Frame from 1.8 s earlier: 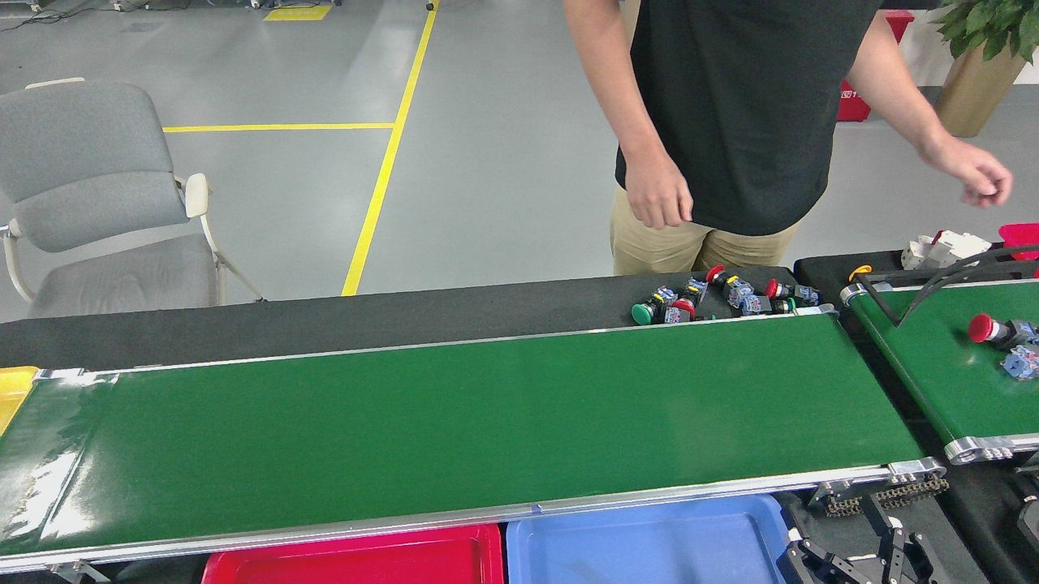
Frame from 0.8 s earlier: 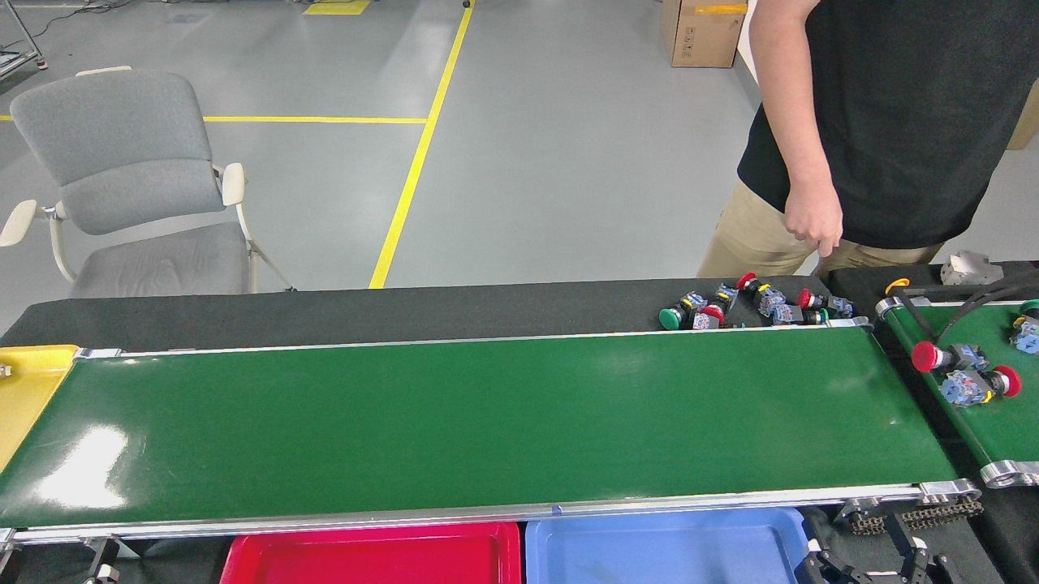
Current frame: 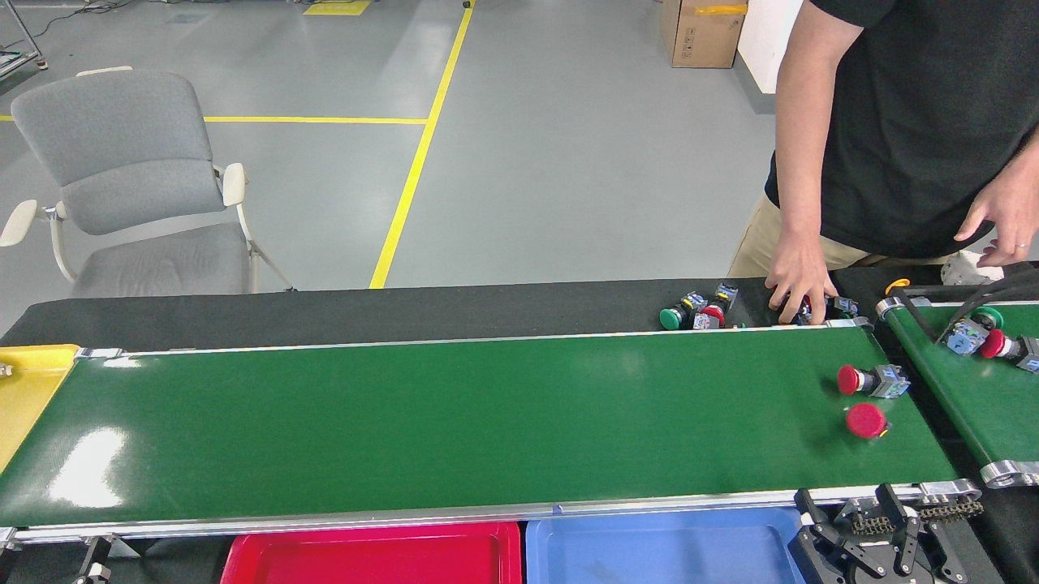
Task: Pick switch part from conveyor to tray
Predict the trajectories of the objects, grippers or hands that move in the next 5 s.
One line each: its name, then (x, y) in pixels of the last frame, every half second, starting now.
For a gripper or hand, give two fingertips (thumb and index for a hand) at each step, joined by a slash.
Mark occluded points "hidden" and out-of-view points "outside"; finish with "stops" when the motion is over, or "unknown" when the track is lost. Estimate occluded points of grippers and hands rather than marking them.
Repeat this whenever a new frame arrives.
red push-button switch: (873, 381) (838, 384) (809, 386) (778, 389) (753, 393) (726, 397) (680, 395) (651, 396) (617, 396) (581, 395) (545, 394)
red push-button switch: (867, 422) (817, 438) (783, 439) (761, 432) (610, 503) (453, 581) hidden hidden hidden hidden hidden
green push-button switch: (974, 331) (960, 351) (927, 369) (902, 381) (881, 389) (854, 395) (808, 390) (779, 393) (745, 393) (714, 376) (682, 366)
red push-button switch: (1013, 349) (1002, 369) (972, 383) (925, 405) (897, 417) (869, 424) (819, 418) (791, 422) (754, 420) (714, 406) (653, 414)
white circuit breaker: hidden (1033, 357) (1015, 365) (984, 372) (962, 385) (937, 399) (886, 411) (856, 416) (821, 416) (780, 400) (743, 391)
red switch with yellow band: (792, 302) (899, 283) hidden hidden hidden hidden (1012, 390) (962, 426) (910, 444) (871, 445) (834, 447)
green push-button switch: (812, 313) (817, 309) (951, 264) hidden hidden hidden hidden (1015, 414) (961, 428) (905, 442) (868, 444)
red push-button switch: (833, 305) (837, 302) (974, 250) hidden hidden hidden hidden (1034, 383) (1015, 382) (960, 385) (883, 395)
yellow push-button switch: hidden hidden hidden hidden hidden hidden hidden hidden (1036, 383) (1024, 390) (947, 392)
red push-button switch: (706, 318) (710, 318) (713, 319) (718, 321) (732, 324) (745, 326) (750, 324) hidden hidden hidden hidden
green push-button switch: (683, 310) (686, 311) (689, 311) (692, 313) (703, 317) (713, 321) (711, 322) hidden hidden hidden hidden
green push-button switch: (722, 298) (725, 300) (728, 300) (731, 303) (743, 307) (755, 311) hidden hidden hidden hidden hidden
white circuit breaker: (972, 271) (981, 275) (981, 276) (984, 276) (1000, 283) (1012, 289) (999, 281) hidden hidden hidden hidden
hand on the left: (836, 297)/(817, 321) (827, 296)/(820, 321) (959, 238)/(963, 281) (1029, 250)/(1023, 285) (918, 296)/(882, 312) (789, 335)/(727, 335) (774, 330)/(724, 333) (935, 286)/(914, 309) outside (890, 214)/(881, 232) (885, 221)/(873, 239)
hand on the right: (958, 238)/(981, 264) (925, 259)/(963, 281) outside outside outside (985, 277)/(1031, 287) (975, 269)/(1023, 295) outside outside outside outside
robot's left gripper: (16, 554)/(102, 545) (21, 553)/(106, 545) (13, 546)/(100, 539) (21, 539)/(106, 533) (12, 536)/(98, 530) (78, 512)/(155, 518) (77, 516)/(154, 522) (79, 515)/(156, 522) (101, 507)/(175, 515) (107, 501)/(181, 510) (119, 501)/(191, 512)
robot's right gripper: (883, 484)/(807, 489) (875, 468)/(803, 466) (803, 441)/(738, 443) (757, 424)/(756, 424) (589, 434)/(568, 456) (501, 500)/(463, 571) (838, 521)/(771, 522) (838, 458)/(766, 455) (811, 434)/(742, 431) (756, 398)/(692, 398) (699, 388)/(696, 388)

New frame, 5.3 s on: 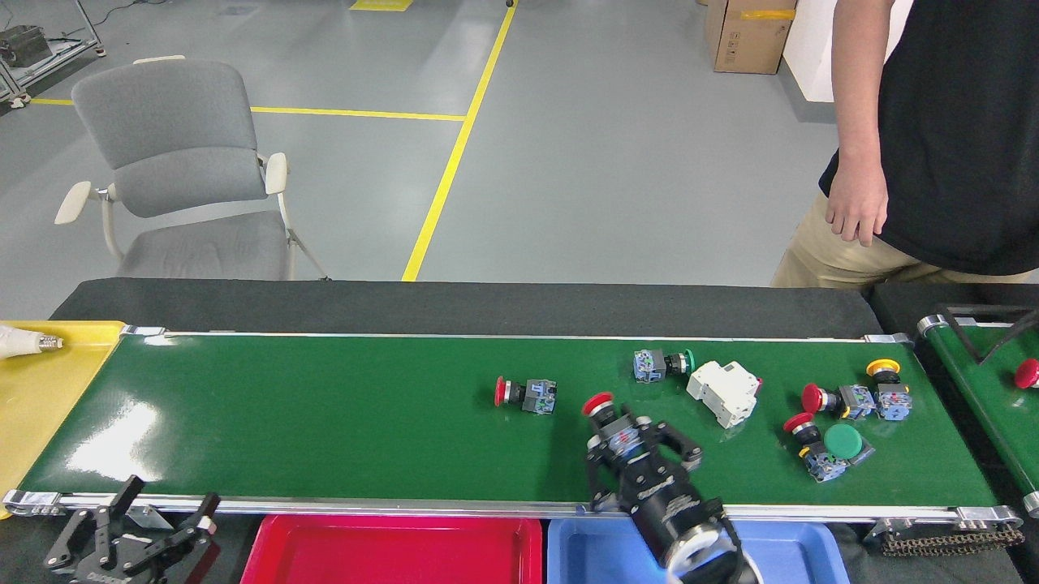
red push-button switch: (524, 394) (488, 394) (422, 399) (394, 399) (381, 399) (396, 397) (443, 562) (368, 581) (351, 582) (357, 581) (359, 579)
green push-button switch: (662, 365) (627, 364) (562, 360) (533, 362) (503, 363) (484, 362) (460, 362) (435, 360) (370, 368) (345, 367) (319, 363)
red push-button switch: (614, 427) (464, 578) hidden hidden hidden hidden hidden hidden hidden hidden hidden
white circuit breaker: (724, 391) (687, 391) (621, 385) (590, 386) (559, 387) (540, 388) (516, 388) (489, 388) (421, 393) (397, 391) (370, 386)
red switch with yellow band: (813, 448) (774, 445) (705, 434) (672, 436) (637, 432) (617, 427) (572, 461) (446, 568) (466, 551) (469, 550) (476, 548)
green push-button switch: (847, 444) (806, 441) (735, 427) (702, 430) (669, 425) (627, 393) (606, 403) (578, 406) (511, 406) (483, 406) (452, 404)
red push-button switch: (838, 401) (800, 399) (731, 386) (701, 388) (670, 389) (649, 391) (626, 391) (599, 389) (534, 389) (507, 389) (480, 388)
yellow push-button switch: (888, 389) (853, 389) (782, 374) (754, 377) (723, 379) (704, 384) (681, 388) (655, 389) (589, 384) (562, 386) (535, 386)
red push-button switch: (1033, 375) (995, 381) (901, 377) (868, 406) (837, 408) (818, 419) (795, 423) (767, 425) (697, 417) (670, 419) (641, 417)
green push-button switch: hidden hidden (1014, 388) (969, 391) (895, 381) (870, 391) (848, 397) (823, 401) (754, 388) (728, 391) (699, 393)
green push-button switch: hidden hidden hidden (1028, 367) (1002, 379) (954, 402) (919, 433) (890, 440) (818, 422) (791, 425) (761, 427)
white circuit breaker: hidden hidden hidden hidden (1016, 355) (1007, 375) (999, 392) (933, 418) (860, 402) (833, 405) (805, 409)
hand on the left: (881, 227)/(865, 245) (822, 252)/(807, 268) (792, 261)/(779, 276) (807, 272)/(790, 288) (810, 275)/(793, 290) (940, 279)/(924, 295) (935, 282)/(922, 297) (932, 292)/(924, 307) (896, 277)/(887, 292) (903, 279)/(893, 294) (911, 282)/(901, 297)
hand on the right: outside (1005, 270)/(1016, 284) (973, 260)/(987, 270) (984, 263)/(986, 273) (988, 267)/(991, 278) (1016, 277)/(1016, 292) (1030, 284)/(1029, 295) (1034, 290)/(1037, 302) (1005, 273)/(1000, 284) (1008, 277)/(1006, 289) (1019, 279)/(1016, 294)
robot's left gripper: (136, 486)/(207, 500) (381, 425)/(439, 461) (366, 408)/(425, 430) (358, 385)/(416, 404) (381, 388)/(398, 393) (406, 396)/(406, 396) (406, 507)/(455, 560) (221, 508)/(290, 518) (291, 452)/(356, 473) (350, 401)/(409, 419) (352, 385)/(393, 393)
robot's right gripper: (620, 409)/(619, 410) (480, 527)/outside (724, 487)/(655, 502) (722, 457)/(653, 468) (689, 428)/(625, 441) (621, 429)/(620, 429) (577, 455)/(576, 455) (493, 531)/outside (736, 492)/(666, 505) (735, 442)/(666, 448) (658, 415)/(646, 417)

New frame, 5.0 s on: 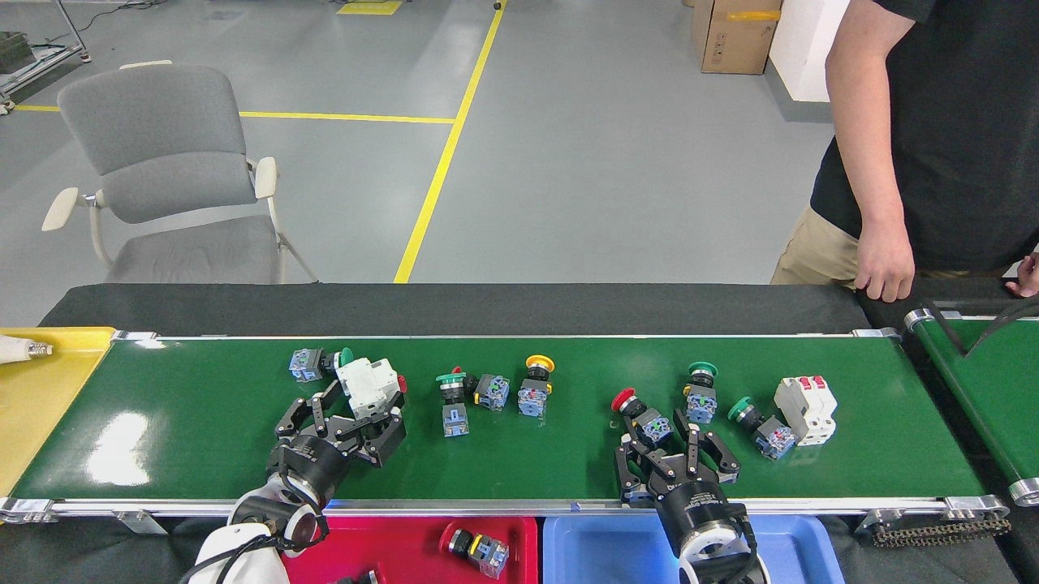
green push-button switch: (320, 363) (288, 363) (263, 362) (226, 364) (183, 369) (171, 358) (148, 353) (112, 354) hidden (16, 397) (13, 399)
white circuit breaker: (370, 386) (349, 371) (331, 373) (422, 428) (575, 537) hidden hidden hidden (622, 582) hidden hidden
green push-button switch: (453, 404) (416, 404) (388, 403) (348, 405) (303, 409) (284, 402) (254, 397) (213, 397) (128, 426) (189, 467) (302, 544)
red push-button switch: (481, 388) (445, 388) (418, 388) (381, 389) (338, 391) (320, 385) (293, 381) (253, 381) (171, 406) (151, 398) (119, 396)
yellow push-button switch: (536, 386) (500, 384) (473, 384) (436, 387) (393, 389) (374, 384) (346, 381) (307, 381) (228, 402) (209, 395) (177, 395)
red push-button switch: (641, 417) (577, 454) (470, 532) (434, 572) (429, 574) (439, 571) (443, 569) (440, 569) (413, 576) (424, 575) (429, 574)
green push-button switch: (700, 393) (664, 392) (637, 393) (600, 393) (557, 393) (536, 393) (503, 390) (456, 385) (383, 395) (361, 391) (329, 392)
green push-button switch: (761, 427) (724, 427) (695, 429) (656, 429) (612, 428) (589, 429) (551, 421) (498, 406) (424, 410) (401, 408) (368, 409)
white circuit breaker: (805, 409) (768, 408) (741, 410) (702, 411) (658, 410) (636, 412) (627, 412) (621, 409) (715, 499) (776, 566) (781, 576)
hand on the left: (911, 282)/(901, 297) (911, 283)/(901, 298) (919, 285)/(908, 300) (917, 284)/(905, 298) (907, 280)/(896, 295) (931, 290)/(919, 304) (942, 294)/(929, 309) (938, 292)/(923, 307) (878, 270)/(865, 285) (896, 276)/(885, 291) (903, 278)/(892, 294)
hand on the right: (1019, 279)/(1016, 294) outside outside outside (996, 278)/(1008, 287) (1018, 289)/(1026, 301) (1027, 291)/(1034, 305) (1021, 289)/(1029, 305) (962, 266)/(967, 278) (985, 275)/(988, 287) (989, 276)/(995, 289)
robot's left gripper: (351, 385)/(395, 394) (360, 387)/(363, 387) (320, 376)/(323, 377) (385, 432)/(389, 435) (536, 520)/outside (416, 449)/(476, 476) (168, 459)/(236, 458) (174, 431)/(240, 431) (125, 435)/(139, 432) (194, 451)/(210, 454) (236, 536)/(296, 566)
robot's right gripper: (658, 415)/(646, 417) (594, 425)/(585, 429) (504, 514)/(452, 580) (743, 471)/(674, 487) (891, 497)/(811, 492) (769, 461)/(701, 476) (632, 403)/(586, 418) (605, 404)/(604, 404) (762, 469)/(715, 513) (826, 458)/(765, 478) (906, 460)/(831, 460)

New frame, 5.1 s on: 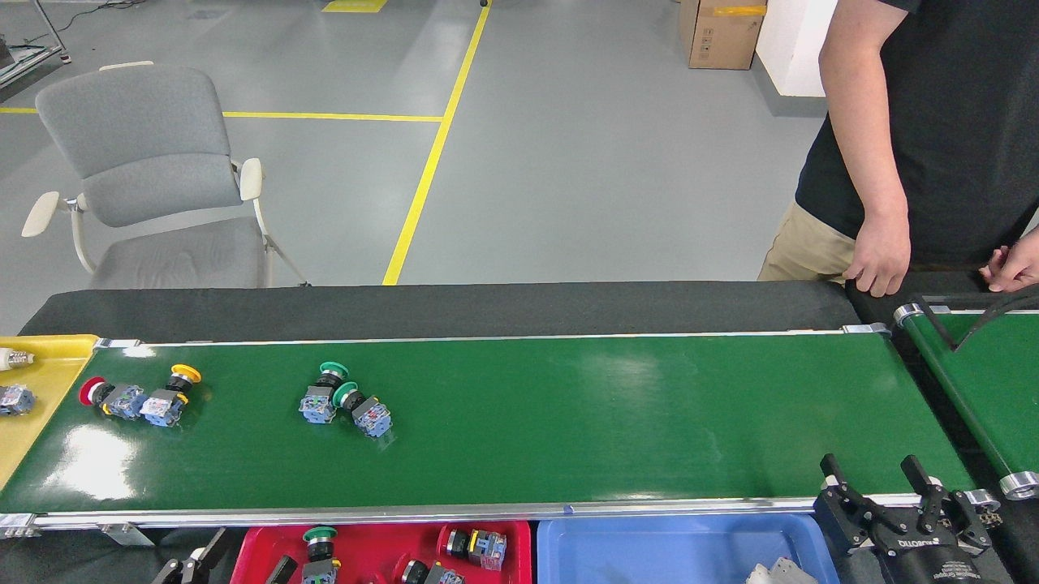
red switch with yellow band: (471, 545) (471, 545) (464, 547) (454, 548) (454, 548) (460, 548) (467, 547) (464, 548) (452, 551) (445, 553) (455, 552)
green push-button switch: (320, 556) (318, 556) (310, 560) (300, 565) (300, 565) (304, 562) (307, 558) (303, 561) (290, 567) (283, 569) (294, 566)
red push-button switch: (114, 396) (73, 399) (17, 412) hidden hidden hidden (2, 448) hidden hidden hidden hidden
yellow push-button switch: (170, 396) (130, 397) (83, 404) (31, 416) (9, 419) (17, 415) (27, 409) (21, 414) (6, 425) (0, 430) (8, 422)
red push-button switch: (429, 574) (429, 574) (421, 576) (411, 578) (411, 578) (417, 577) (423, 576) (420, 577) (408, 579) (401, 581) (411, 580)
green push-button switch: (323, 393) (283, 394) (238, 399) (188, 408) (201, 419) (279, 473) (368, 556) (369, 562) (359, 565) (353, 566) (361, 565)
green push-button switch: (362, 409) (322, 410) (275, 415) (232, 418) (239, 431) (245, 449) (219, 456) (174, 461) (115, 476) (58, 486) (176, 508)
white circuit breaker: (781, 576) (779, 576) (770, 573) (756, 570) (755, 570) (764, 572) (774, 574) (767, 574) (754, 571) (747, 569) (756, 572)
hand on the left: (903, 277)/(891, 294) (901, 277)/(888, 292) (888, 273)/(877, 287) (869, 266)/(858, 281) (867, 265)/(856, 281) (880, 269)/(868, 285) (896, 274)/(883, 290) (889, 271)/(876, 287) (867, 264)/(855, 280) (853, 261)/(842, 276) (871, 266)/(859, 282)
hand on the right: (989, 276)/(995, 289) (986, 276)/(992, 289) (974, 271)/(982, 282) (951, 262)/(958, 273) (950, 261)/(957, 274) (964, 267)/(971, 279) (980, 274)/(988, 285) (973, 271)/(981, 283) (949, 261)/(956, 273) (934, 256)/(941, 268) (952, 263)/(959, 274)
robot's left gripper: (230, 536)/(291, 564) (159, 505)/(231, 521) (147, 438)/(214, 447) (146, 422)/(207, 425) (206, 411)/(211, 411) (260, 508)/(274, 518) (250, 538)/(309, 574) (98, 554)/(181, 555) (71, 524)/(151, 516) (54, 488)/(73, 484) (163, 494)/(193, 502)
robot's right gripper: (907, 460)/(831, 459) (903, 448)/(828, 448) (887, 442)/(813, 444) (873, 443)/(801, 447) (861, 437)/(790, 443) (862, 438)/(791, 443) (861, 451)/(790, 455) (865, 499)/(791, 506) (870, 503)/(795, 509) (865, 501)/(791, 509) (861, 499)/(787, 508)

